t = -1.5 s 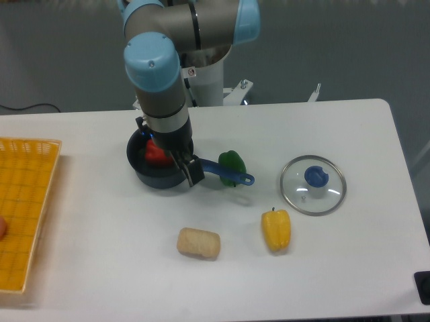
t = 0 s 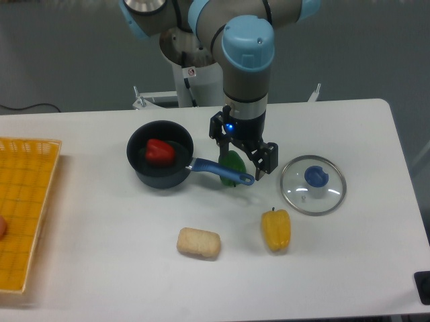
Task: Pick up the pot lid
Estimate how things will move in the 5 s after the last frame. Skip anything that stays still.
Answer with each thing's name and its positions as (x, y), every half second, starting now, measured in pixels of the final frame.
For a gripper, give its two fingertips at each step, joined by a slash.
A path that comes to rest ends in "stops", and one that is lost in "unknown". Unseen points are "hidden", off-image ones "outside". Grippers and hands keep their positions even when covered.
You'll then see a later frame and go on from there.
gripper: (258, 178)/(225, 157) (272, 173)/(239, 154) (290, 169)/(258, 148) (306, 165)/(278, 141) (321, 168)/(291, 146) (334, 176)/(307, 152) (335, 192)/(313, 165) (333, 194)/(312, 167) (329, 193)/(308, 167) stops

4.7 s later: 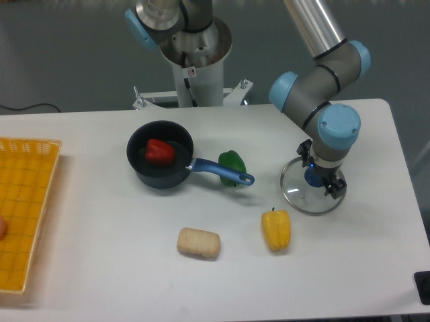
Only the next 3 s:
gripper: (327, 192)/(306, 166) (327, 190)/(307, 165) (325, 190)/(306, 167) (323, 188)/(307, 169) (321, 185)/(311, 173) (323, 185)/(315, 174) (323, 182)/(314, 171)

